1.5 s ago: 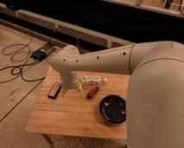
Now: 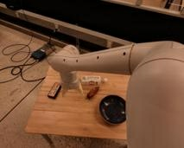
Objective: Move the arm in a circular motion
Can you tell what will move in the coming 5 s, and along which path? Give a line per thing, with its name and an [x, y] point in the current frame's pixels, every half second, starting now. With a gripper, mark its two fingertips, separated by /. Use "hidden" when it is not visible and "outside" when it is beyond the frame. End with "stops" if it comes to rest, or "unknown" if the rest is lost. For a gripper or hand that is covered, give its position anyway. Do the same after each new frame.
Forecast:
robot's right gripper: [65, 98]/[82, 96] [65, 98]/[82, 96] [65, 98]/[82, 96] [64, 99]/[82, 97] [75, 99]/[93, 100] [93, 95]/[111, 99] [107, 85]/[124, 90] [103, 73]/[119, 76] [85, 67]/[100, 68] [65, 72]/[81, 70] [52, 86]/[70, 82]

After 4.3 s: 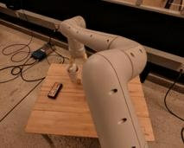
robot's right gripper: [72, 69]/[88, 68] [55, 79]/[72, 76] [52, 94]/[71, 90] [69, 99]/[88, 99] [97, 96]/[115, 101] [114, 84]/[132, 91] [107, 72]/[123, 76] [87, 67]/[102, 67] [60, 74]/[76, 70] [54, 92]/[70, 83] [67, 100]/[86, 94]

